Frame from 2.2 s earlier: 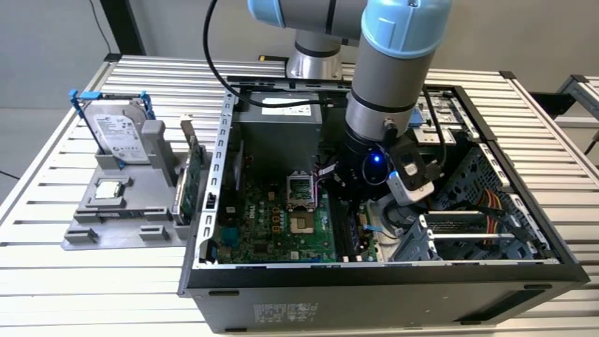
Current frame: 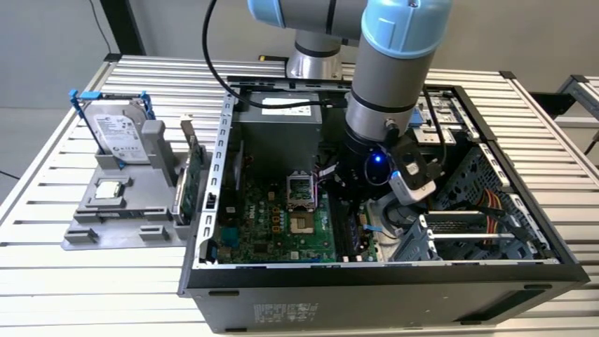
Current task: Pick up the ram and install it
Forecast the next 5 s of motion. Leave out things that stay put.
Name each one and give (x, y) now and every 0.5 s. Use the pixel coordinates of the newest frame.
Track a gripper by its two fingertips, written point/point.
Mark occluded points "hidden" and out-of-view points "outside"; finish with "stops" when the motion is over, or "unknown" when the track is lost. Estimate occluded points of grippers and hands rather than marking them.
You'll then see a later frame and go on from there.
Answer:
gripper: (351, 211)/(351, 211) (351, 211)/(351, 211) (351, 211)/(351, 211) (351, 211)/(351, 211) (351, 211)/(351, 211) (351, 213)/(351, 213) (350, 213)/(350, 213) (373, 208)/(330, 210) (376, 207)/(327, 210) (377, 204)/(327, 207) (379, 200)/(327, 202)

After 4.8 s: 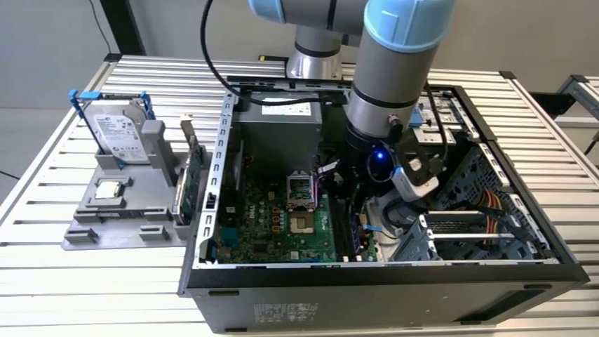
gripper: (378, 202)/(327, 205) (380, 197)/(328, 199) (380, 196)/(328, 198) (353, 202)/(353, 202) stops

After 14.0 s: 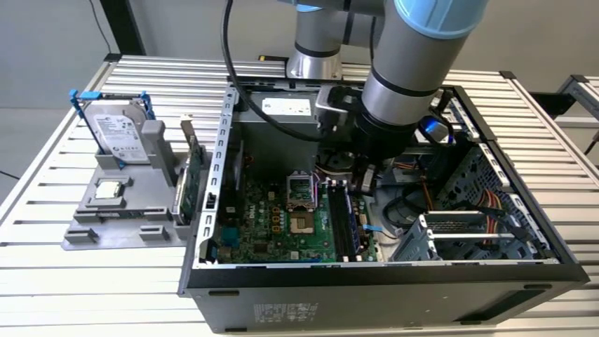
gripper: (354, 193)/(354, 193) (354, 193)/(354, 193) (354, 193)/(354, 193) (354, 194)/(354, 194) (355, 194)/(355, 194) (357, 196)/(357, 196) (357, 201)/(357, 201) (357, 201)/(357, 201) stops

